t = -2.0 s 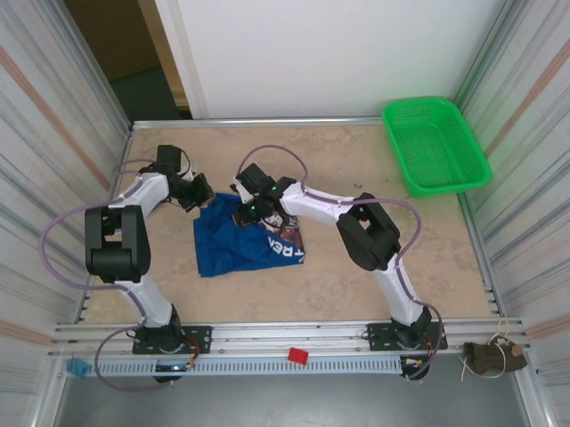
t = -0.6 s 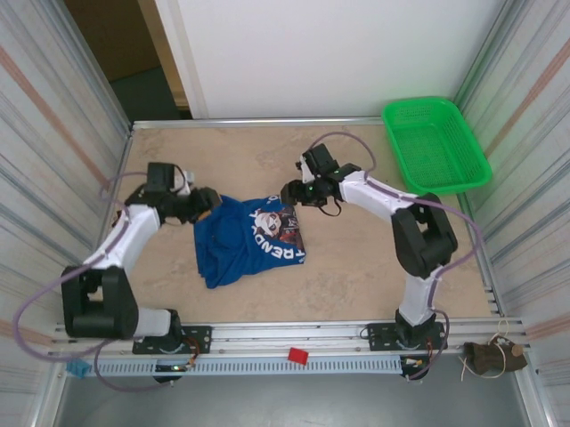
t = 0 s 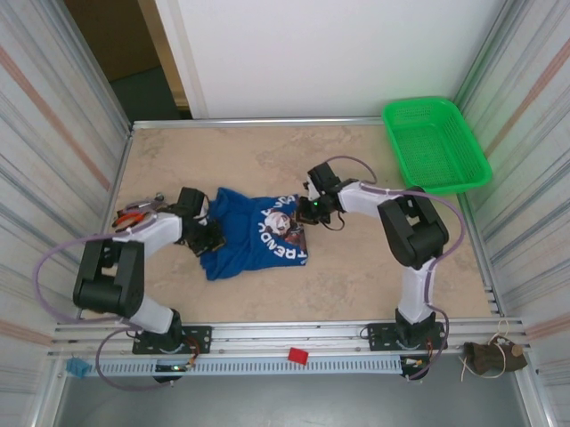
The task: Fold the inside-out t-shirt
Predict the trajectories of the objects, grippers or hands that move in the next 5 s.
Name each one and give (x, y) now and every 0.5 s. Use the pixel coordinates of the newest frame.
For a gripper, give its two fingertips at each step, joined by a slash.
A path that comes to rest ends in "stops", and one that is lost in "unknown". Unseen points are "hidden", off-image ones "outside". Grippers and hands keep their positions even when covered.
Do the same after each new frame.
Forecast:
blue printed t-shirt: (251, 232) (260, 228) (268, 224) (271, 224) (271, 226) (270, 228) (270, 228) (270, 228) (271, 226) (275, 207) (279, 169)
robot's left gripper: (222, 244)/(222, 244) (247, 180)/(249, 179) (231, 193)/(243, 188) (247, 239)/(258, 234) (232, 219)/(247, 212) (224, 198)/(240, 193) (221, 199)/(238, 194) (224, 198)/(241, 192) (246, 198)/(249, 197) (246, 165)/(247, 165) (248, 149)/(248, 149)
robot's right gripper: (298, 220)/(298, 220) (306, 265)/(321, 268) (310, 219)/(316, 220) (300, 252)/(301, 252) (309, 228)/(327, 232) (303, 189)/(326, 192) (293, 194)/(315, 196) (287, 193)/(308, 196) (287, 198)/(288, 198) (299, 166)/(300, 166) (308, 146)/(309, 147)

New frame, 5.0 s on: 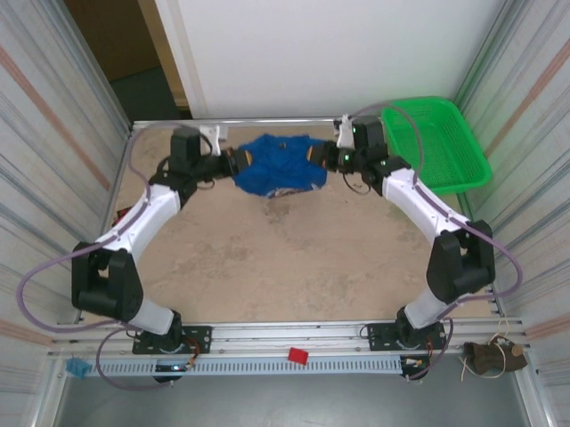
blue printed t-shirt: (280, 166) (282, 213) (287, 225) (283, 224) (283, 223) (264, 203) (227, 181) (211, 176) stops
robot's left gripper: (249, 159)/(250, 159) (249, 203)/(250, 203) (258, 209)/(259, 208) (235, 192)/(251, 190) (260, 225)/(272, 219) (236, 197)/(246, 188) (192, 172)/(203, 164) (177, 175)/(190, 164) (173, 132)/(202, 124) (166, 211)/(197, 209) (176, 203)/(205, 204)
robot's right gripper: (309, 155)/(310, 155) (311, 205)/(312, 205) (320, 215)/(322, 215) (328, 198)/(335, 200) (308, 226)/(312, 228) (333, 171)/(345, 178) (365, 200)/(379, 210) (366, 204)/(383, 216) (390, 186)/(421, 200) (390, 213)/(421, 219) (383, 201)/(412, 205)

